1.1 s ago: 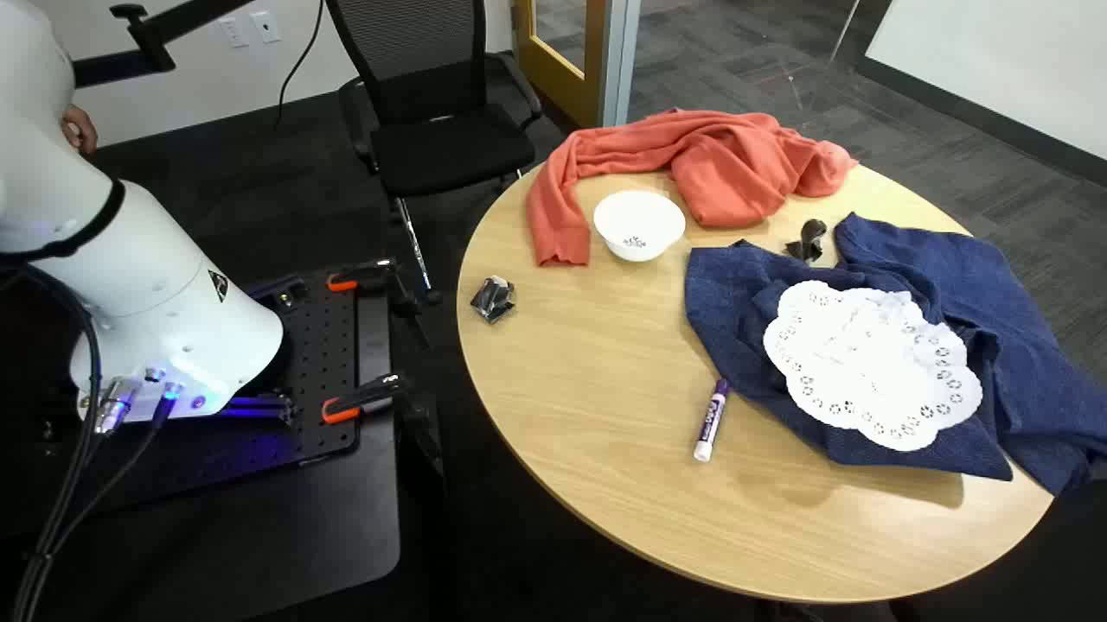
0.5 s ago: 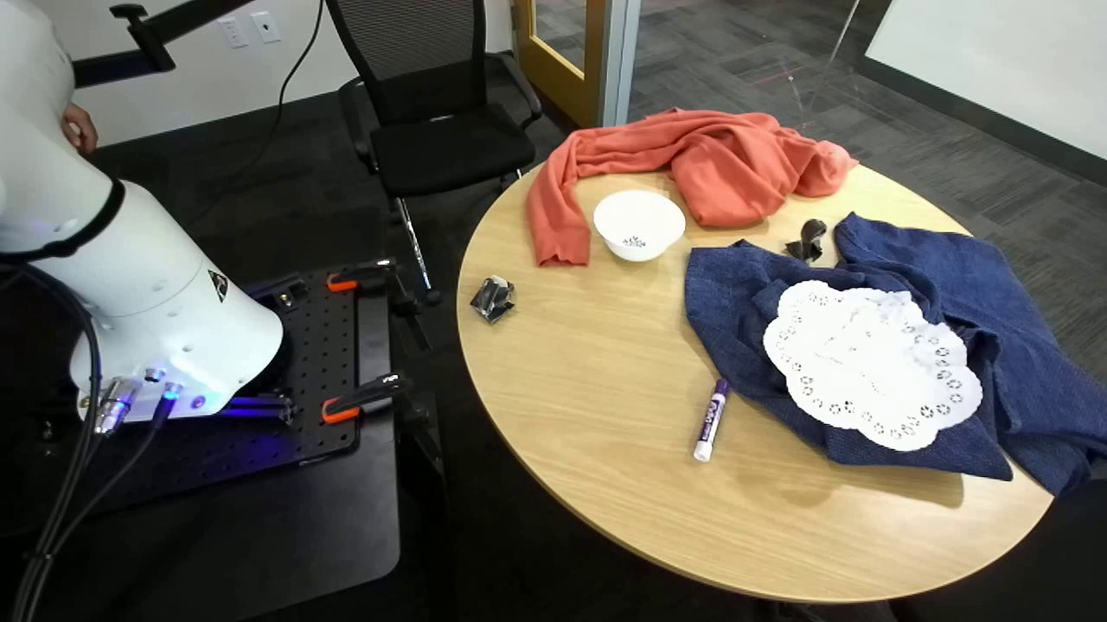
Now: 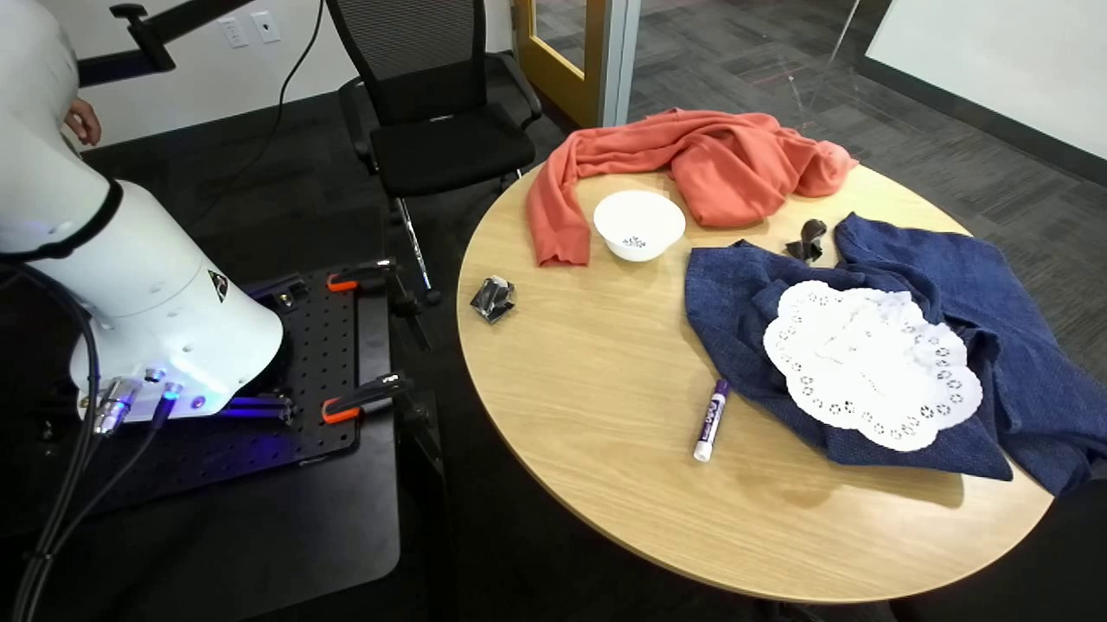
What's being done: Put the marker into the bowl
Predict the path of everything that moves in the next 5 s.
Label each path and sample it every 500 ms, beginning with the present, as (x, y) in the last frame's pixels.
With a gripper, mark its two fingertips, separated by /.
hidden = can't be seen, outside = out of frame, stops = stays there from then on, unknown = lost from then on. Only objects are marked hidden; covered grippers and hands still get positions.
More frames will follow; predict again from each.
gripper: outside (582, 54)/(519, 48) (617, 113)/(551, 97) (624, 129)/(558, 110) (691, 245)/(619, 216) (705, 312)/(634, 279) (725, 356)/(655, 320) (725, 383)/(659, 345) (740, 395)/(673, 359) (751, 418)/(685, 383) (748, 418)/(684, 386)

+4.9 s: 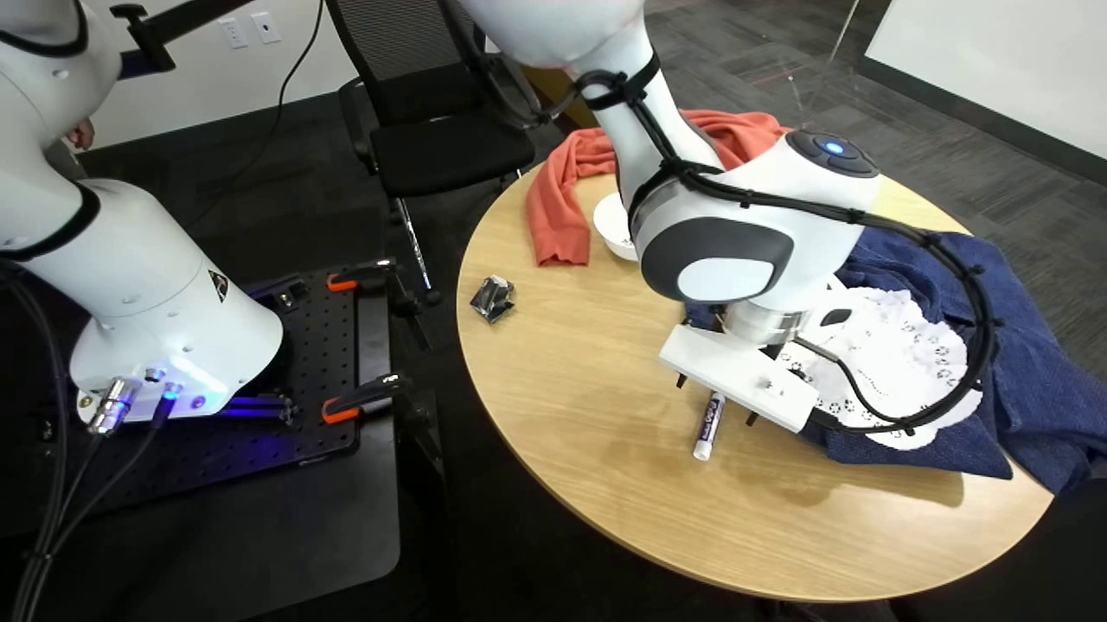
purple marker: (711, 420) (711, 420) (711, 417) (719, 407) (686, 341) (661, 287) (651, 238) (644, 227) (637, 223) stops
gripper: (748, 418)/(684, 386) (731, 420)/(694, 401) (720, 419)/(707, 412) (732, 409)/(718, 401) (697, 345)/(682, 340) (668, 290)/(655, 287) (660, 239)/(647, 238) (645, 195)/(633, 196) (634, 195)/(623, 197) (639, 199)/(623, 201) (664, 193)/(617, 201)

